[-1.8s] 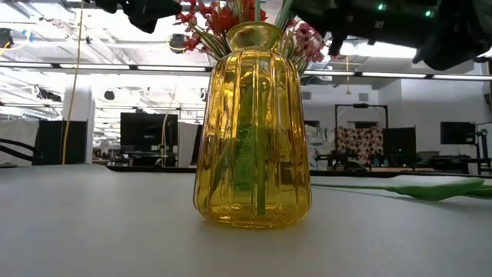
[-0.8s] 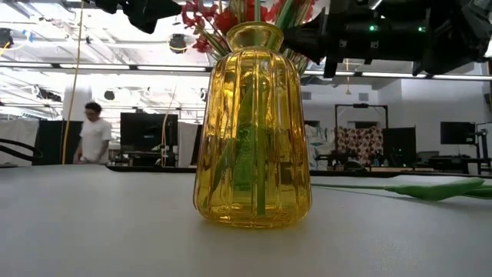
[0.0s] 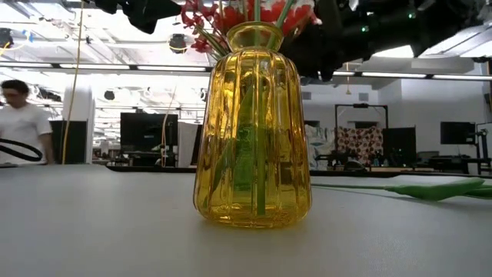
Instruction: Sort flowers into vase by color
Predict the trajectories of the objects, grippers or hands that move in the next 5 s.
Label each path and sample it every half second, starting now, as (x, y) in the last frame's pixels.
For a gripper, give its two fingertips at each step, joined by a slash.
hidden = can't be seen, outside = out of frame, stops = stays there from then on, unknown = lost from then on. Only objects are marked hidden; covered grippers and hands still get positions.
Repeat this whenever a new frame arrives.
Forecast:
orange-red tulip with green stem: (423, 190) (423, 190) (423, 190) (423, 190) (423, 190) (423, 190) (425, 191) (430, 189) (427, 182) (410, 172) (391, 173)
red flower sprig: (273, 54) (279, 56) (284, 60) stops
robot's right gripper: (270, 58)/(275, 69) (289, 37)/(291, 50) (322, 30)/(318, 49) (371, 79)/(369, 100) (402, 146)/(404, 160) (409, 188)/(412, 198) (420, 191)/(420, 195) (440, 196)/(439, 197) (467, 167)/(463, 167) (427, 160)/(422, 160) (389, 154)/(386, 153)

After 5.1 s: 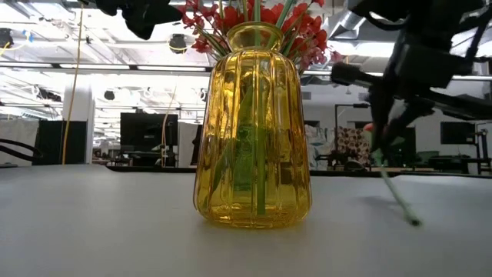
orange-red tulip with green stem: (387, 174) (351, 169) (317, 134) (259, 98) (249, 89) (226, 82) (213, 74) (210, 64) (208, 76) (192, 77) (173, 75)
robot's left gripper: (180, 16)/(170, 2) (180, 17)/(170, 2) (180, 19)/(172, 4) (198, 48)/(192, 35) (223, 70)/(223, 51) (239, 76)/(242, 52) (228, 90)/(234, 65) (228, 92)/(235, 66) (231, 82)/(232, 77) (231, 80)/(231, 80) (222, 90)/(222, 90)
robot's right gripper: (380, 152)/(376, 151) (356, 143)/(352, 141) (342, 134)/(340, 133) (308, 109)/(306, 108) (298, 99)/(296, 98) (288, 114)/(286, 112) (272, 98)/(271, 96) (267, 91)/(266, 89) (267, 92)/(266, 90) (266, 91)/(265, 88) (272, 91)/(266, 75)

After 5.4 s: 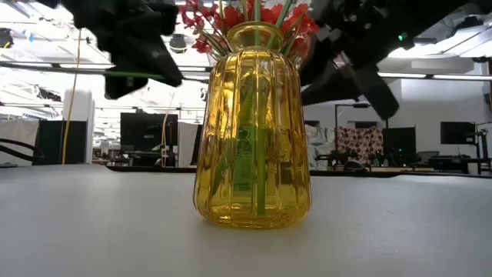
orange-red tulip with green stem: (158, 73) (131, 38) (81, 0) hidden hidden hidden hidden hidden hidden hidden hidden
robot's left gripper: (180, 82)/(180, 82) (127, 48)/(127, 48) outside outside outside outside outside outside outside outside outside
robot's right gripper: (294, 102)/(289, 88) (345, 71)/(341, 65) (387, 69)/(384, 70) (391, 86)/(387, 88) (390, 81)/(385, 84) (390, 84)/(385, 86) (400, 55)/(394, 61) (400, 52)/(395, 58) (390, 82)/(386, 86) (394, 70)/(385, 76) (384, 78)/(378, 83)

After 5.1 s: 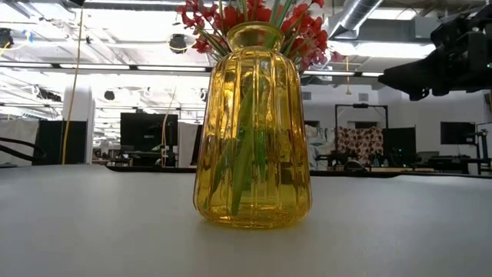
orange-red tulip with green stem: hidden (246, 0) (249, 0) (251, 3) (254, 7) (258, 12) (263, 17) (269, 22) (269, 27) stops

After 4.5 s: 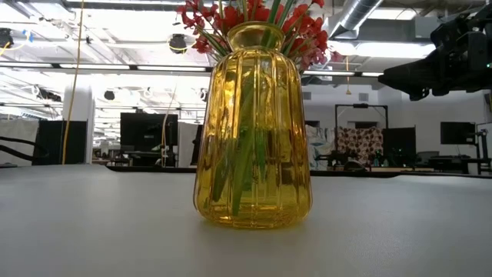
robot's left gripper: outside outside outside (119, 20)/(119, 20) (126, 44)/(126, 44) (129, 72)/(129, 72) (131, 78)/(131, 78) stops

